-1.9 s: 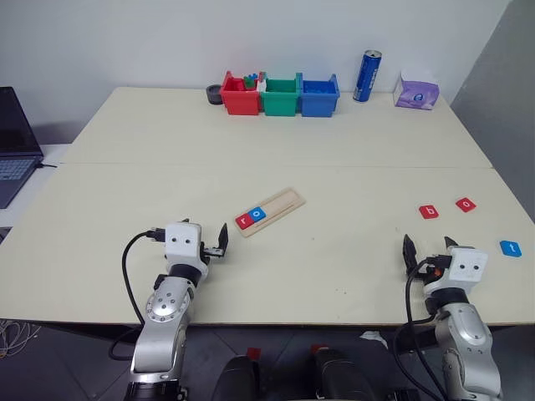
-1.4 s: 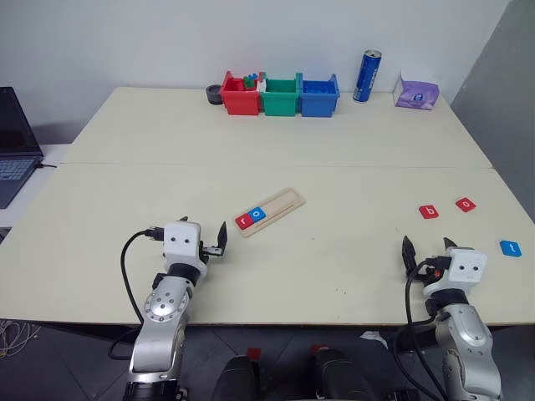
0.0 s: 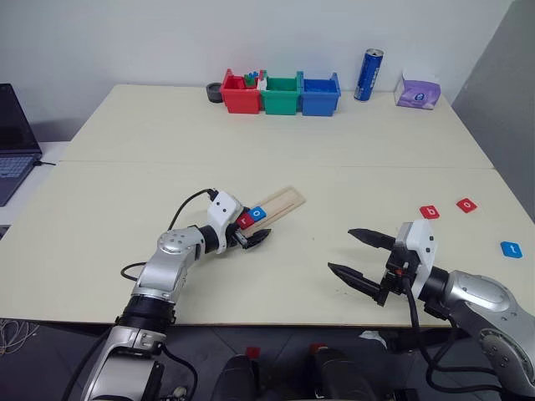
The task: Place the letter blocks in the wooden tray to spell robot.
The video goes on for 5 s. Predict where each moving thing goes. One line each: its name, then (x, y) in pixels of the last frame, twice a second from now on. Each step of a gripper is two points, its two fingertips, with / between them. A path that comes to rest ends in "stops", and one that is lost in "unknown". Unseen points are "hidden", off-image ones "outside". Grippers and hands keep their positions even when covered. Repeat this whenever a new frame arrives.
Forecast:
wooden tray: (269, 212) (270, 212) (272, 213) (282, 228) (316, 266) (330, 271) stops
red letter r block: (244, 221) (245, 221) (248, 221) (255, 233) (284, 262) (297, 265) stops
blue letter o block: (257, 214) (258, 214) (260, 214) (270, 229) (302, 262) (314, 266) (318, 267) (317, 267) stops
left gripper: (252, 209)/(272, 229) (253, 208)/(271, 229) (254, 208)/(270, 229) (263, 221)/(274, 246) (298, 249)/(300, 282) (311, 253)/(312, 289) (316, 252)/(317, 288) (310, 236)/(314, 273) (287, 224)/(298, 261) (276, 231)/(286, 268) (271, 236)/(279, 275)
right gripper: (327, 263)/(348, 231) (322, 269)/(342, 235) (319, 271)/(338, 236) (329, 284)/(347, 247) (360, 317)/(373, 276) (364, 322)/(377, 279) (366, 314)/(379, 274) (378, 276)/(399, 246) (406, 217)/(441, 211) (417, 214)/(442, 212) (420, 219)/(438, 219)

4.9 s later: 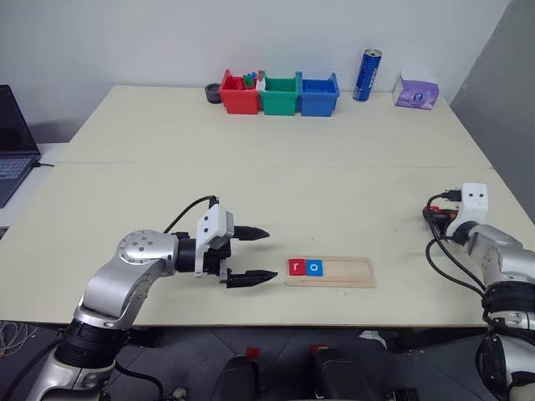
red letter b block: (432, 212) (413, 250) (402, 269) (401, 270) (401, 270) (401, 270) (401, 270) (401, 270) (391, 267) (371, 266) (349, 266)
left gripper: (270, 235)/(278, 273) (274, 243)/(280, 284) (278, 247)/(282, 290) (271, 247)/(275, 289) (269, 247)/(273, 289) (270, 246)/(274, 288) (271, 244)/(276, 286) (272, 246)/(276, 288) (268, 249)/(273, 290) (264, 250)/(270, 291) (263, 249)/(270, 289)
right gripper: (424, 211)/(442, 212) (404, 248)/(423, 247) (387, 264)/(413, 261) (388, 255)/(422, 249) (384, 254)/(416, 241) (390, 270)/(414, 248) (399, 289)/(415, 259) (400, 286)/(409, 258) (391, 278)/(395, 258) (372, 276)/(374, 257) (350, 276)/(352, 257)

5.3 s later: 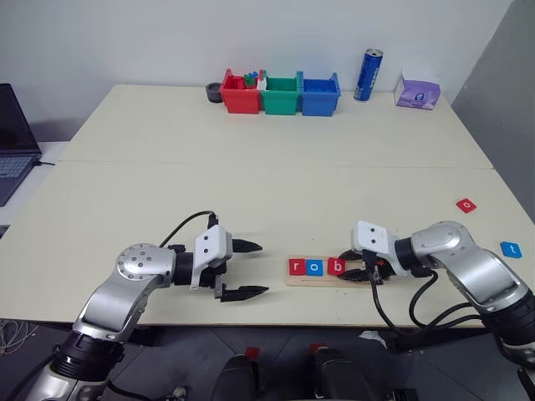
red letter o block: (466, 205) (466, 205) (466, 205) (466, 205) (466, 205) (466, 205) hidden hidden (467, 202) (464, 201) (462, 181)
left gripper: (262, 248)/(269, 288) (263, 249)/(270, 289) (263, 250)/(270, 289) (262, 249)/(269, 289) (262, 248)/(269, 288) (263, 248)/(270, 288) (268, 243)/(277, 282) (274, 238)/(283, 277) (281, 232)/(289, 272) stops
right gripper: (337, 276)/(339, 257) (336, 278)/(338, 247) (338, 279)/(341, 259) (340, 281)/(342, 277) (336, 277)/(339, 273) (345, 265)/(348, 260) (401, 227)/(420, 214) (422, 213)/(446, 204) (442, 199)/(473, 194) (449, 198)/(474, 195) (444, 202)/(466, 201)

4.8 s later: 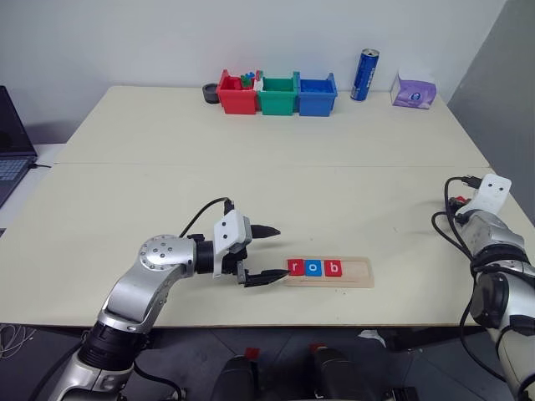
red letter o block: (461, 201) (464, 150) (464, 150) (466, 150) (466, 150) (466, 150) (466, 150) (466, 150) (472, 167) (446, 207) (426, 226)
blue letter t block: hidden hidden (505, 244) (507, 246) (507, 246) (496, 249) (486, 252) stops
left gripper: (281, 232)/(290, 272) (278, 236)/(288, 274) (277, 238)/(287, 277) (272, 236)/(283, 273) stops
right gripper: (450, 201)/(470, 200) (436, 204)/(460, 203) (415, 207)/(436, 207) (405, 207)/(441, 208) (402, 219)/(440, 217) (402, 216)/(440, 214) (402, 214)/(440, 212) (398, 211)/(435, 207) (393, 209)/(429, 204) (383, 223)/(418, 213) (394, 225)/(431, 219)

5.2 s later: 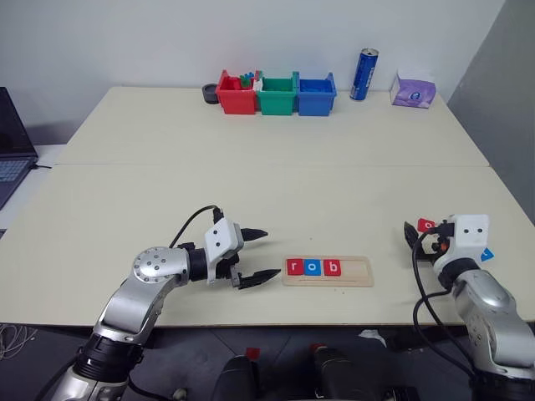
red letter o block: (426, 226) (426, 226) (413, 240) (397, 258) (396, 266) (399, 265) (404, 264) (412, 265) (395, 275) (390, 283) (390, 283)
left gripper: (269, 234)/(282, 270) (268, 235)/(282, 271) (270, 235)/(283, 271) (272, 235)/(284, 272) (274, 237)/(285, 274) (275, 239)/(286, 277) stops
right gripper: (405, 221)/(444, 220) (409, 224)/(436, 218) (400, 241)/(421, 233) (386, 261)/(403, 252) (386, 269)/(403, 259) (388, 262)/(409, 258) (393, 257)/(416, 256) (401, 263)/(420, 255) (384, 280)/(395, 265) (384, 288)/(393, 262) (383, 288)/(394, 263)

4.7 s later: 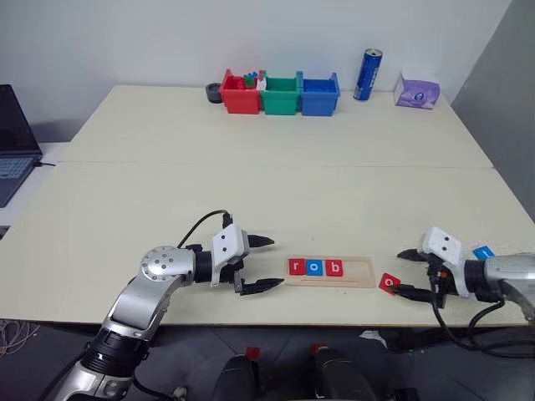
red letter o block: (390, 283) (390, 283) (369, 275) (353, 269) (352, 268) (353, 269) (353, 268) (352, 268) (350, 268) (344, 267) (340, 267)
right gripper: (387, 287)/(396, 256) (380, 288)/(392, 268) (360, 283)/(367, 264) (346, 278)/(349, 260) (346, 278)/(348, 255) (346, 277)/(349, 246) (358, 270)/(361, 254) (366, 269)/(367, 266) (361, 270)/(362, 267) (352, 268)/(352, 264) (354, 256)/(355, 253)

